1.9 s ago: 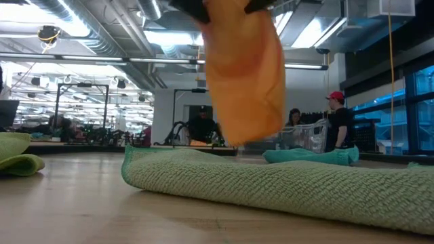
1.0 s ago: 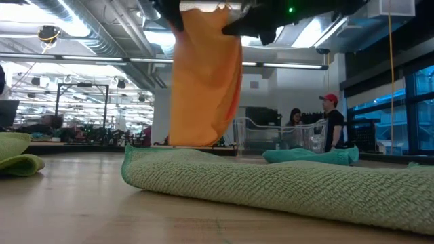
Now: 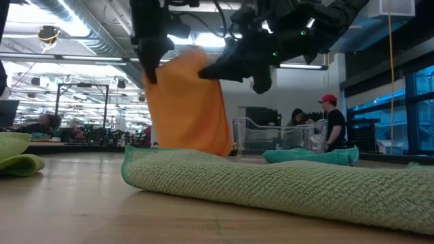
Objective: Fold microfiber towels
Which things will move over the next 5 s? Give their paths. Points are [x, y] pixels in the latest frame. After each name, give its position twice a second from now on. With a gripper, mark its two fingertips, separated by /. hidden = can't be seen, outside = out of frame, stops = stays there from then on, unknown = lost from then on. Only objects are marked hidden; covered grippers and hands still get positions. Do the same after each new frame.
orange microfiber towel: [188, 108] [186, 88] [199, 73] [190, 68] [179, 75] [173, 86] [189, 115] [199, 129] [202, 136] [197, 143] [193, 147]
robot's left gripper: [154, 83]/[154, 83] [169, 33]/[169, 33] [161, 21]/[161, 21] [138, 20]/[138, 20] outside [131, 55]/[131, 55] [164, 75]/[164, 75] [159, 102]/[159, 102] [156, 118]/[156, 118] [155, 128]/[157, 129] [140, 120]/[143, 122]
robot's right gripper: [199, 74]/[199, 73] [197, 52]/[197, 52] [209, 17]/[209, 17] outside outside [189, 42]/[189, 42] [208, 85]/[208, 85] [221, 111]/[221, 111] [219, 116]/[219, 116] [205, 127]/[204, 127] [206, 87]/[204, 92]

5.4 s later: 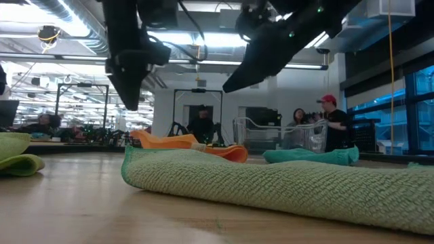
orange microfiber towel: [190, 148] [190, 148] [186, 149] [183, 149] [183, 149] [185, 146] [196, 133] [221, 123] [269, 119] [317, 115] [320, 133]
robot's left gripper: [131, 110]/[135, 111] [127, 103]/[134, 105] [128, 100]/[135, 102] [145, 94]/[153, 94] [147, 91]/[155, 92] [147, 91]/[155, 91] [147, 91]/[155, 92] [147, 91]/[155, 92] [147, 91]/[155, 92] [148, 91]/[156, 91] [153, 88]/[161, 88]
robot's right gripper: [224, 90]/[225, 92] [220, 140]/[228, 144] [209, 156]/[218, 162] [208, 148]/[219, 151] [212, 156]/[224, 161] [199, 157]/[209, 162] [196, 159]/[197, 159] [243, 50]/[244, 50] [295, 47]/[295, 47] [310, 85]/[310, 85] [317, 132]/[317, 132]

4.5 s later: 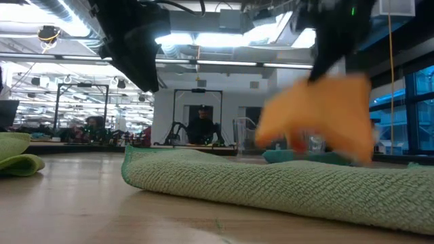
orange microfiber towel: [317, 115] [320, 133] [322, 146] [324, 150] stops
robot's left gripper: [148, 91]/[156, 91] [153, 88]/[161, 88] [154, 90]/[163, 90] [154, 90]/[163, 90] [154, 90]/[163, 90] [154, 90]/[163, 90] [155, 90]/[164, 90] [164, 96]/[173, 90] [205, 86]/[212, 74] stops
robot's right gripper: [310, 85]/[310, 85] [317, 132]/[317, 132] [325, 139]/[325, 139] [332, 126]/[334, 123] [303, 150]/[308, 150] [292, 141]/[297, 141] [289, 69]/[286, 81] [332, 69]/[315, 86] outside/[429, 149] outside [431, 167]/outside

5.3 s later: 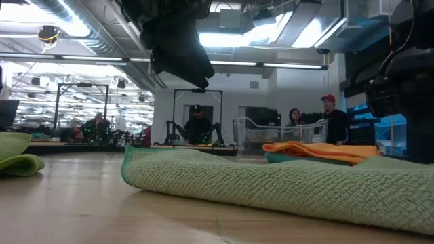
light green microfiber towel: [292, 185] [292, 184] [286, 163] [252, 112] [286, 107] [285, 101] [294, 84] [307, 69] [311, 89] [275, 93] [234, 72]
robot's left gripper: [207, 85]/[212, 76] [207, 85]/[212, 77] [208, 85]/[213, 78] [208, 85]/[214, 78] [217, 77]/[224, 70] [236, 56]/[243, 46] [236, 57]/[243, 48] [235, 57]/[242, 49] [223, 55]/[230, 49] [216, 52]/[222, 46] [212, 57]/[218, 52]
robot's right gripper: [417, 172]/[426, 186] [409, 179]/[410, 179] [320, 72]/[320, 72] outside outside outside outside outside outside outside outside

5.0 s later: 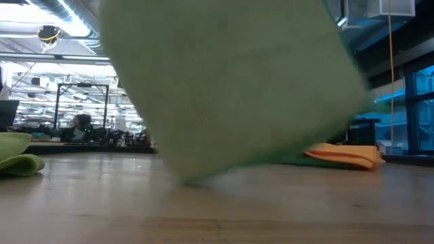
light green microfiber towel: [231, 68] [275, 136] [285, 137] [281, 119] [278, 113] [277, 114] [281, 110] [285, 96] [248, 144] [228, 153] [225, 157]
robot's left gripper: [212, 57]/[218, 52] [212, 57]/[218, 52] [214, 61]/[218, 52] [225, 127]/[228, 126] [217, 160]/[220, 166] [214, 178]/[215, 187] [213, 166]/[213, 166] [221, 15]/[221, 15] [176, 95]/[176, 95] [151, 110]/[151, 110] [139, 113]/[146, 117]
robot's right gripper: outside [289, 42]/[289, 42] [286, 54]/[286, 54] [279, 23]/[279, 23] [279, 23]/[279, 23] [279, 24]/[279, 24] [282, 28]/[282, 28] [320, 57]/[320, 57] [315, 107]/[315, 107] [313, 133]/[312, 133] [307, 130]/[304, 129]

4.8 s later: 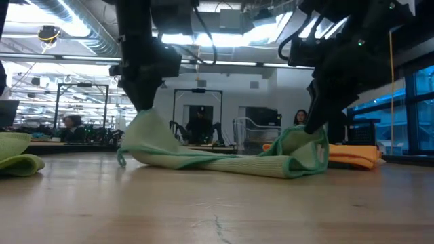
light green microfiber towel: [224, 155] [227, 160] [227, 161] [227, 161] [227, 161] [227, 160] [227, 158] [229, 154] [237, 152] [245, 154] [248, 155]
robot's left gripper: [143, 116]/[147, 117] [126, 107]/[133, 112] [88, 97]/[90, 103] [91, 97]/[93, 103] [100, 100]/[105, 105] [102, 101]/[106, 106] [106, 102]/[111, 107] [106, 102]/[111, 107] [107, 102]/[112, 107] [113, 104]/[119, 108] [120, 105]/[126, 108]
robot's right gripper: [308, 133]/[306, 133] [308, 115]/[304, 114] [256, 74]/[251, 75] [218, 111]/[215, 108] [196, 160]/[194, 145] [183, 170]/[181, 152] [180, 161]/[179, 153] [184, 144]/[184, 144] [207, 138]/[207, 137] [228, 149]/[230, 144] [222, 134]/[225, 129]

